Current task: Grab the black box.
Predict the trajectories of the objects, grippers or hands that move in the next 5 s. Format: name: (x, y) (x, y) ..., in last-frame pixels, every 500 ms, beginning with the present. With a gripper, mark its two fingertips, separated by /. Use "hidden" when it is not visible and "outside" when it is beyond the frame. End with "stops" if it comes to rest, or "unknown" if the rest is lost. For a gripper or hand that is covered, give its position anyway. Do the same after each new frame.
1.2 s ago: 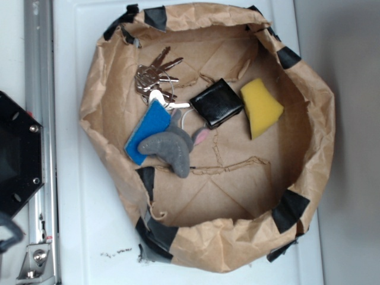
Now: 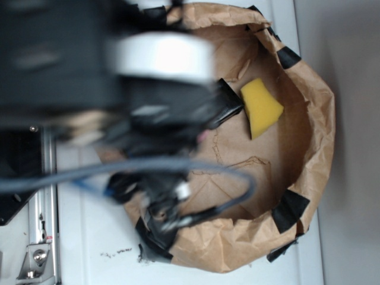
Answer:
gray plush toy: (172, 145) (172, 145) (172, 145) (172, 145) (172, 145) (172, 145) (172, 145) (171, 147) (171, 148) (171, 148) (166, 153)
robot's right gripper: (137, 128)/(153, 208) (195, 111)/(205, 178) (195, 110)/(205, 177) (208, 107)/(217, 167) (214, 101)/(231, 151) (211, 89)/(231, 137) (210, 90)/(231, 138) (217, 102)/(235, 151) (206, 121)/(221, 170) (203, 130)/(214, 167) (185, 130)/(194, 163)

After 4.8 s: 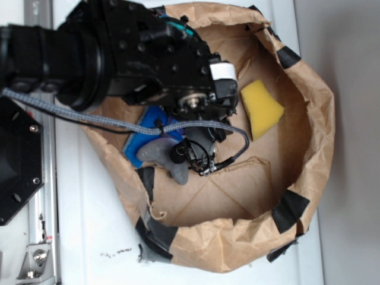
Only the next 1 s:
gray plush toy: (170, 151) (160, 155) (170, 149)
robot's right gripper: (189, 131)/(198, 164) (178, 129)/(188, 163) (225, 110)/(238, 152)

